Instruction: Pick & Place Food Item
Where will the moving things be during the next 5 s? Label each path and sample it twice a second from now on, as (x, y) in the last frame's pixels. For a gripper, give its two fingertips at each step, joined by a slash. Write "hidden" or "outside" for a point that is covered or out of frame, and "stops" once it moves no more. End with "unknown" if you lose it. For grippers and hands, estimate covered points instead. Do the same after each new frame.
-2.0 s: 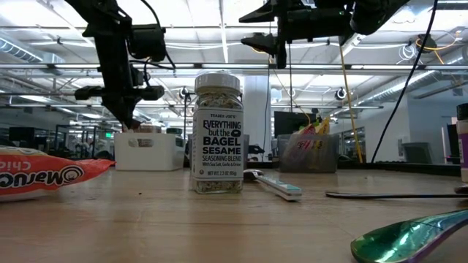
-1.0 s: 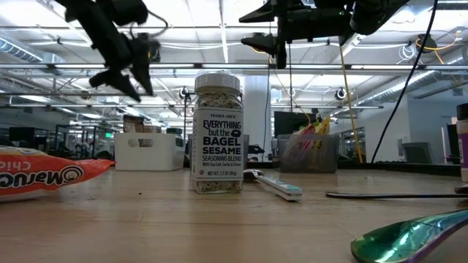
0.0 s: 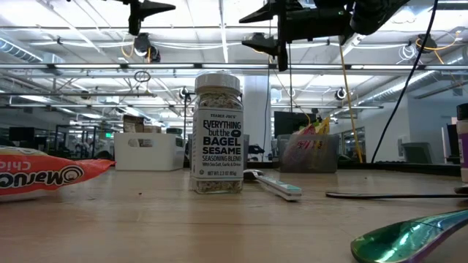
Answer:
robot's left gripper: (177, 7)/outside (177, 7)/outside (177, 7)/outside (177, 7)/outside (177, 7)/outside outside outside (113, 5)/outside (89, 74)/(77, 46) (88, 126)/(73, 105) (66, 160)/(49, 137)
robot's right gripper: (240, 22)/(242, 41) (240, 22)/(242, 41) (240, 18)/(241, 39) (240, 18)/(241, 38) (239, 16)/(240, 36) (238, 6)/(240, 25) outside/(239, 7) outside/(236, 6) outside/(234, 2) outside outside

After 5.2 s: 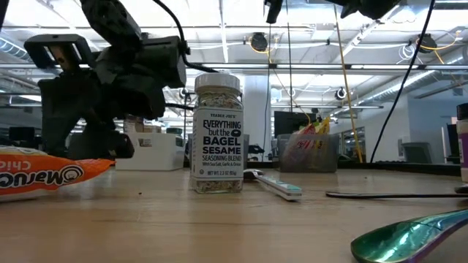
orange ramen packet: (42, 173) (42, 172) (44, 170) (51, 155) (104, 129) (155, 108) (186, 91) (211, 75) stops
robot's left gripper: (56, 166)/(38, 142) (44, 166)/(26, 144) (40, 160)/(39, 159) (49, 134)/(49, 134) (105, 83)/(105, 83) (162, 52)/(162, 52) (182, 56)/(182, 56) (203, 42)/(203, 42) (205, 40)/(205, 40) (206, 40)/(206, 40) (208, 47)/(209, 39)
robot's right gripper: outside outside outside outside outside outside/(236, 3) (217, 2)/(220, 22) (213, 23)/(216, 40) (212, 33)/(214, 46) (216, 46)/(216, 47) (216, 46)/(216, 46)

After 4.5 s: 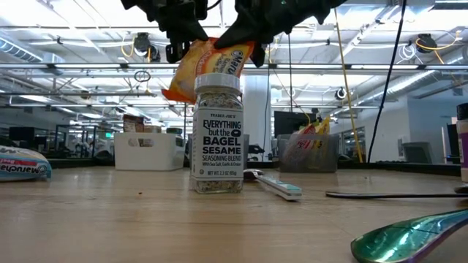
orange ramen packet: (209, 72) (211, 74) (214, 76) (217, 50) (232, 37) (263, 53) (276, 82) (285, 108) (284, 121) (287, 128) (287, 136)
robot's left gripper: (206, 40)/(206, 40) (208, 47)/(209, 39) (212, 42)/(214, 23) (193, 22)/(197, 5) (170, 1)/outside (161, 12)/outside (153, 12)/outside stops
robot's right gripper: (216, 46)/(216, 47) (216, 46)/(216, 46) (217, 50)/(217, 50) (222, 27)/(222, 27) (236, 17)/(236, 17) (262, 35)/(262, 35) (277, 62)/(277, 62) (286, 88)/(286, 88) (288, 104)/(288, 104) (292, 109)/(292, 109) (288, 120)/(288, 120)

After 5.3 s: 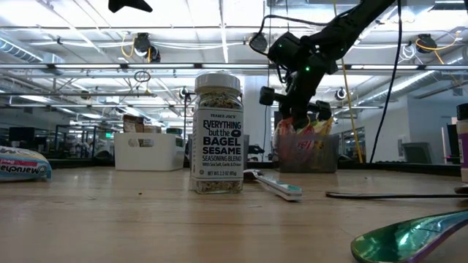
robot's left gripper: (153, 12)/outside (153, 12)/outside (153, 12)/outside (150, 15)/(154, 1) (150, 15)/(153, 3) (126, 29)/(128, 14) (92, 38)/(100, 21) (151, 31)/(155, 4) (166, 49)/(173, 18) (174, 37)/(180, 4) (174, 37)/(180, 4)
robot's right gripper: (285, 126)/(285, 126) (284, 127)/(284, 127) (275, 122)/(281, 124) (270, 103)/(282, 106) (245, 59)/(254, 69) outside/(230, 18) outside outside/(240, 30) (250, 85)/(263, 103) (248, 144)/(265, 157) (240, 169)/(260, 183)

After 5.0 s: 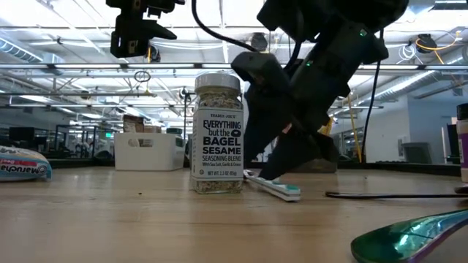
spoon with white and teal handle: (268, 185) (266, 185) (282, 178) (264, 107) hidden hidden hidden hidden hidden (191, 3) (164, 2)
bagel seasoning jar: (217, 134) (217, 134) (205, 134) stops
thin dark metal utensil: (401, 195) (401, 195) (407, 194) (416, 191) (420, 190) stops
robot's left gripper: (174, 37)/(180, 4) (173, 37)/(181, 3) (170, 34)/outside (174, 38)/(182, 5) (211, 7)/outside (223, 2)/outside (236, 0)/outside outside outside outside outside
robot's right gripper: (240, 169)/(260, 183) (250, 184)/(262, 189) (255, 187)/(255, 187) (239, 114)/(239, 114) (228, 18)/(228, 18) outside outside outside outside outside outside

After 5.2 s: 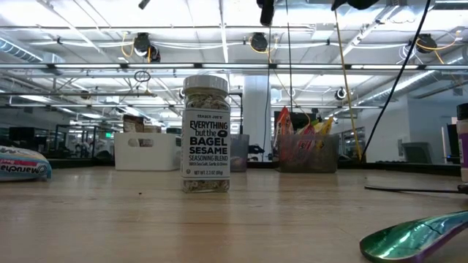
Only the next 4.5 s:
spoon with white and teal handle: (146, 1) (162, 4) (177, 6) (199, 4) hidden hidden hidden hidden hidden hidden
robot's left gripper: outside (178, 20)/(178, 20) (182, 12)/(181, 13) (193, 16)/(192, 17) (195, 8)/(193, 9) (203, 3)/(202, 5) (205, 2)/(204, 4) stops
robot's right gripper: outside outside outside/(239, 7) outside/(235, 3) outside/(234, 15) outside/(234, 3) outside outside stops

